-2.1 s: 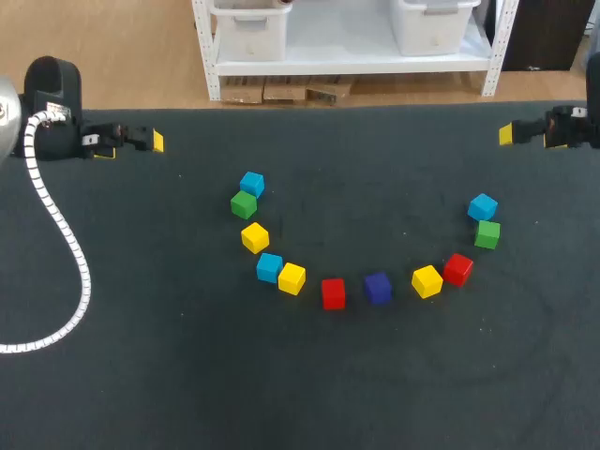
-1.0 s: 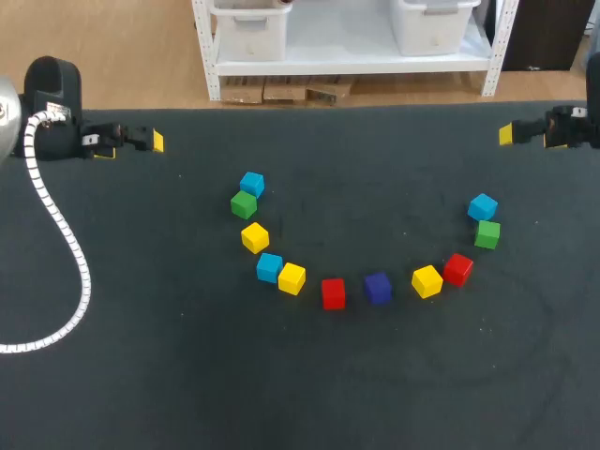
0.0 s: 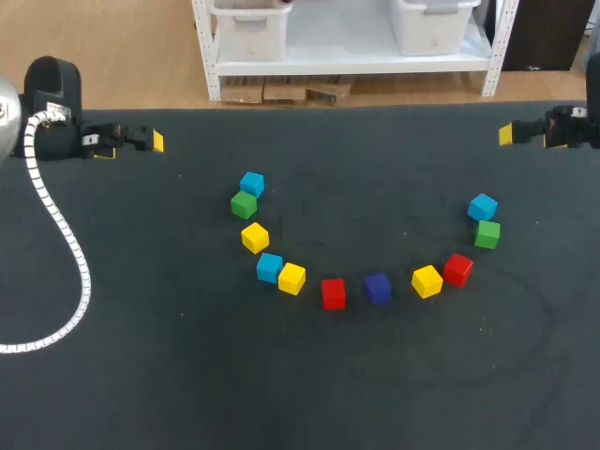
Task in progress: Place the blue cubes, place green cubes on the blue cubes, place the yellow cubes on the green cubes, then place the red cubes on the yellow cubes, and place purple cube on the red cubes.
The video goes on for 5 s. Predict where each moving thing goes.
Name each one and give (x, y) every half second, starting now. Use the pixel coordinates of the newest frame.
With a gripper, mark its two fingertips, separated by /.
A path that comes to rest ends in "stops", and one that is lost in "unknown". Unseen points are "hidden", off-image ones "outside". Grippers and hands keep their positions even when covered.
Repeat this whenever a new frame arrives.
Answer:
light blue cube: (483, 207) (483, 207) (483, 207) (483, 207) (483, 207) (472, 201) (432, 193) (387, 199) (367, 211) stops
robot's right gripper: (504, 140)/(546, 143) (494, 154)/(537, 151) (484, 198)/(521, 179) (471, 201)/(500, 179) (472, 211)/(498, 191) (479, 207)/(489, 197) (435, 183)/(438, 172) (379, 208)/(376, 197) (366, 214)/(363, 202) (367, 215)/(365, 202) (369, 222)/(365, 189)

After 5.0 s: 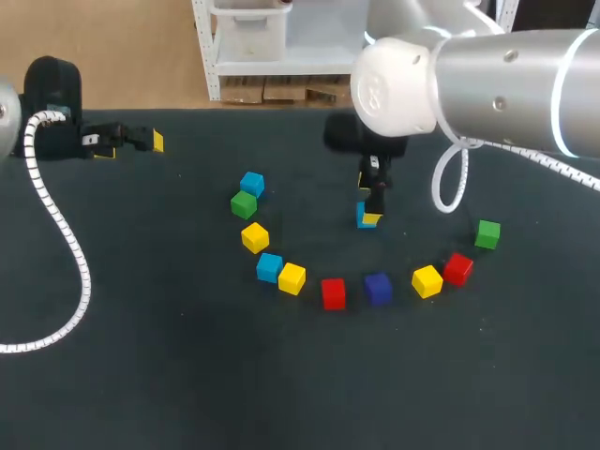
robot's left gripper: (112, 152)/(157, 146) (112, 152)/(157, 146) (112, 152)/(157, 146) (112, 152)/(157, 146) (112, 152)/(157, 146) (112, 152)/(157, 146) (112, 152)/(157, 146) (112, 152)/(157, 146) (132, 151)/(178, 160) (222, 191)/(259, 221) (240, 217)/(254, 260)
robot's right gripper: (369, 222)/(365, 189) (357, 190)/(370, 161) (350, 202)/(362, 170) (322, 232)/(339, 196) (386, 150)/(416, 126) (452, 130)/(490, 115) (477, 131)/(518, 119) stops

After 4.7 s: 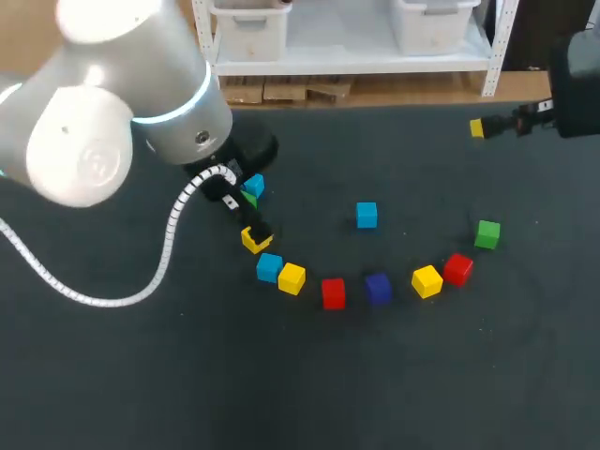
light blue cube: (269, 268) (269, 268) (269, 268) (275, 249) (281, 229) (295, 212) (319, 206) (335, 210) (343, 215) stops
robot's left gripper: (233, 204)/(263, 241) (249, 229)/(252, 275) (274, 247)/(251, 291) (276, 252)/(263, 276) (272, 237)/(268, 251) (296, 201)/(293, 215) (321, 198)/(320, 211) (336, 202)/(336, 213) (342, 210)/(343, 221) stops

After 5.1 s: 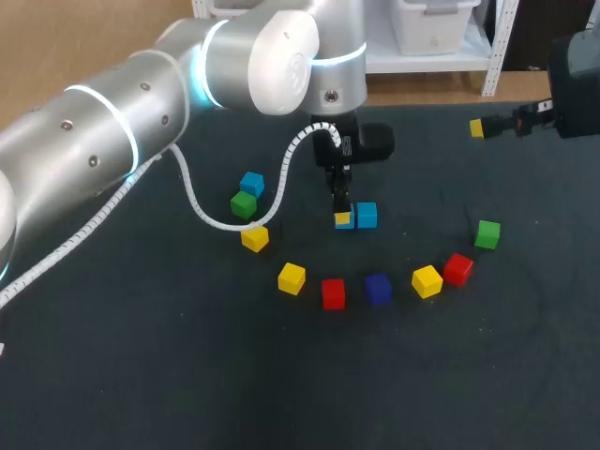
light blue cube: (252, 185) (252, 185) (252, 185) (252, 185) (252, 185) (252, 185) (252, 185) (261, 175) (293, 183) (306, 194) (315, 205)
robot's left gripper: (342, 209)/(343, 220) (342, 206)/(343, 226) (316, 175)/(326, 206) (264, 146)/(293, 171) (240, 148)/(276, 167) (241, 165)/(279, 184) (238, 173)/(264, 184) (249, 169)/(262, 176) (291, 166)/(298, 177) (307, 188)/(307, 200) (320, 196)/(319, 208)

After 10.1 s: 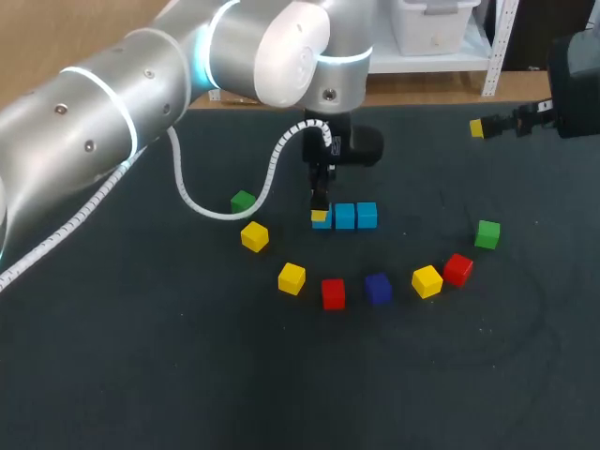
yellow cube: (255, 237) (255, 237) (255, 237) (255, 237) (255, 237) (255, 237) (254, 239) (275, 216) (302, 191) (317, 187) (283, 194)
robot's left gripper: (319, 206)/(319, 217) (320, 197)/(319, 222) (294, 174)/(298, 207) (273, 197)/(262, 231) (268, 217)/(253, 256) (265, 221)/(252, 264) (260, 229)/(254, 250) (269, 196)/(271, 210) (310, 182)/(311, 196) (329, 176)/(330, 189) (285, 186)/(288, 198)

